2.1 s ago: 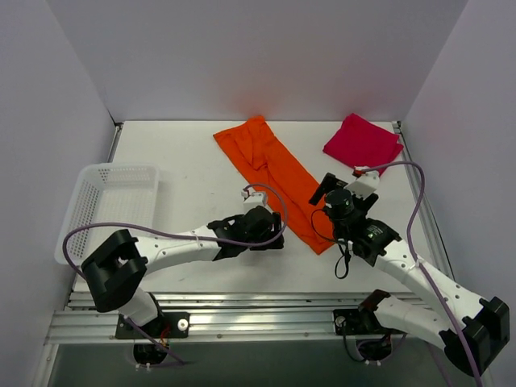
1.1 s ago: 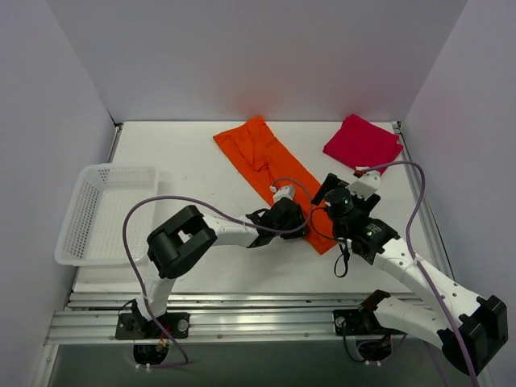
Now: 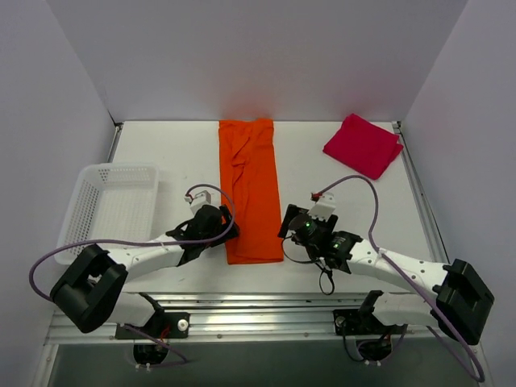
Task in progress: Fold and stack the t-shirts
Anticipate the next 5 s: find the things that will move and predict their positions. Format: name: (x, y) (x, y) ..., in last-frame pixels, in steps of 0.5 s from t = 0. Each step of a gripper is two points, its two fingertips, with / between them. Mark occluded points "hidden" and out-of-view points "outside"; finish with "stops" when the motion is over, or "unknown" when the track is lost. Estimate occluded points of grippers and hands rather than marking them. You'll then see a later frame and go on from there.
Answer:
orange t-shirt: (251, 192) (251, 192) (251, 192) (251, 192) (251, 192) (251, 192) (251, 192) (251, 192) (251, 195) (248, 188) (247, 177)
robot's left gripper: (216, 237)/(237, 229) (202, 255)/(225, 247) (218, 254)/(238, 247) (225, 253)/(240, 247) (227, 255)/(240, 251) (232, 258)/(240, 255) (235, 256)/(243, 253) (239, 255)/(245, 253) (238, 259)/(238, 259) (232, 248)/(232, 248) (228, 206)/(228, 206)
robot's right gripper: (284, 224)/(311, 230) (269, 246)/(296, 251) (272, 251)/(292, 255) (280, 252)/(291, 254) (285, 251)/(289, 252) (288, 250)/(290, 251) (283, 248)/(292, 250) (280, 247)/(283, 248) (281, 248)/(283, 249) (276, 234)/(278, 235) (275, 197)/(276, 197)

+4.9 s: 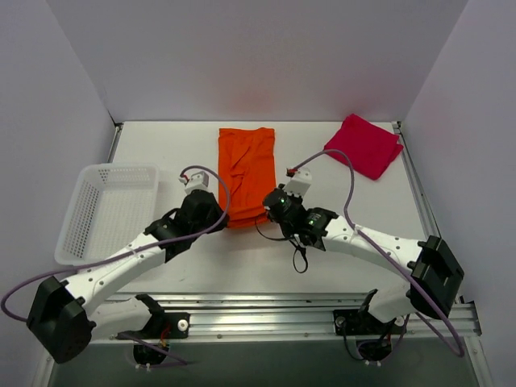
orange t-shirt: (247, 177) (248, 176) (248, 172) (248, 172) (248, 172) (248, 170) (248, 166) stops
robot's left gripper: (226, 216)/(226, 216) (232, 192)/(232, 192) (215, 157)/(233, 147) (196, 147)/(214, 136) (209, 181)/(227, 172) (209, 177)/(227, 169) (208, 180)/(226, 172) (206, 183)/(224, 175) (218, 165)/(238, 158) (237, 179)/(257, 172) (236, 180)/(254, 169)
robot's right gripper: (274, 204)/(275, 204) (276, 187)/(278, 187) (267, 137)/(292, 144) (281, 153)/(283, 154) (250, 191)/(251, 192) (247, 184)/(249, 184) (249, 176)/(251, 176) (264, 110)/(276, 115) (263, 127)/(279, 132) (286, 135)/(301, 141) (290, 137)/(304, 144)

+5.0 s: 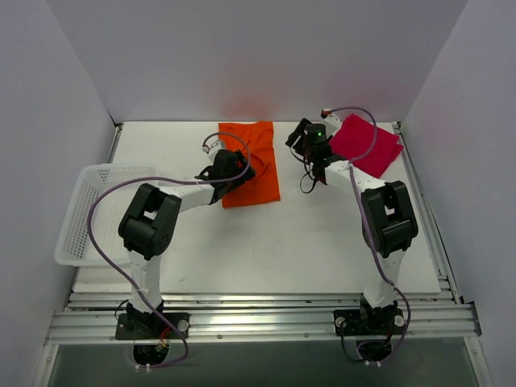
orange t-shirt: (248, 164) (248, 164) (245, 161) (237, 152) (234, 148) (233, 148) (231, 149) (229, 149) (239, 160) (253, 174) (263, 184)
robot's left gripper: (236, 182)/(254, 171) (235, 173)/(252, 161) (232, 165)/(247, 153) (217, 134)/(229, 120) (232, 115)/(244, 102) (183, 155)/(198, 140) (173, 164)/(187, 148) (168, 162)/(181, 147) (178, 167)/(194, 153) (198, 196)/(218, 185) (210, 239)/(231, 229)
robot's right gripper: (291, 136)/(305, 144) (294, 137)/(306, 144) (296, 141)/(308, 149) (298, 140)/(310, 148) (297, 144)/(308, 152) (252, 153)/(264, 158) (215, 178)/(227, 182) (217, 179)/(218, 179) (256, 196)/(257, 197) (278, 217)/(296, 224) (280, 220)/(302, 228)

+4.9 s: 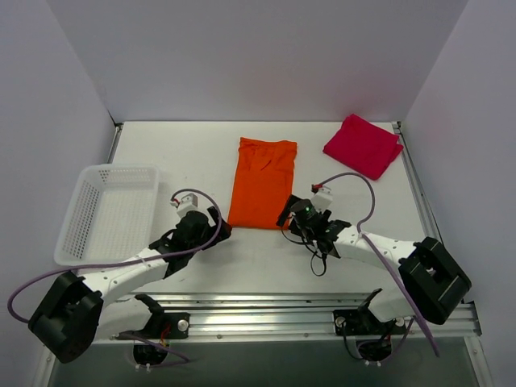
orange t-shirt: (263, 184) (263, 184) (263, 184) (257, 188) (252, 192) (249, 177) (248, 164) (248, 164) (248, 163) (255, 171) (261, 177)
robot's left gripper: (209, 236)/(230, 226) (230, 220)/(248, 209) (237, 220)/(237, 220) (237, 223)/(237, 223) (224, 196)/(224, 196) (226, 172)/(226, 172) (215, 147)/(230, 135) (206, 132)/(223, 121) (206, 155)/(222, 144) (198, 160)/(213, 149) (200, 161)/(215, 150)
robot's right gripper: (280, 217)/(303, 226) (276, 222)/(288, 227) (279, 224)/(281, 225) (280, 232)/(282, 232) (274, 200)/(277, 201) (276, 174)/(278, 175) (280, 146)/(302, 156) (276, 138)/(292, 146) (237, 147)/(238, 147) (263, 179)/(264, 180) (247, 171)/(265, 178)

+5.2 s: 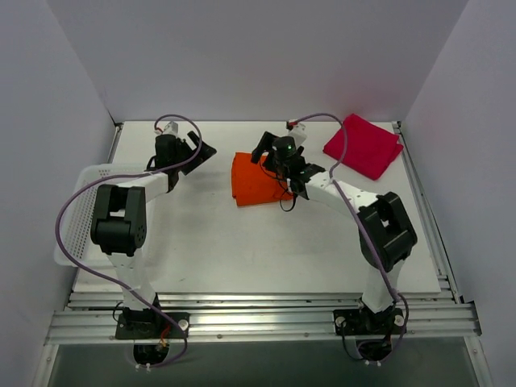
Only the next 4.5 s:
orange t-shirt: (262, 179) (262, 179) (262, 179) (256, 178) (264, 168) (283, 151) (313, 140) (350, 142) (362, 147) (373, 152)
folded crimson t-shirt: (364, 147) (364, 147) (364, 147) (364, 147) (364, 147) (364, 147) (365, 147) (372, 150) (380, 153) (388, 156)
robot's left gripper: (200, 161)/(215, 150) (205, 160)/(221, 149) (207, 160)/(223, 150) stops
robot's right gripper: (254, 153)/(276, 161) (295, 173)/(317, 184) (283, 179)/(303, 188) (280, 178)/(286, 181) (278, 176)/(280, 177) (307, 132)/(308, 133) (336, 123)/(337, 124) (386, 129)/(388, 130) (397, 158)/(410, 174) (408, 157)/(422, 176)

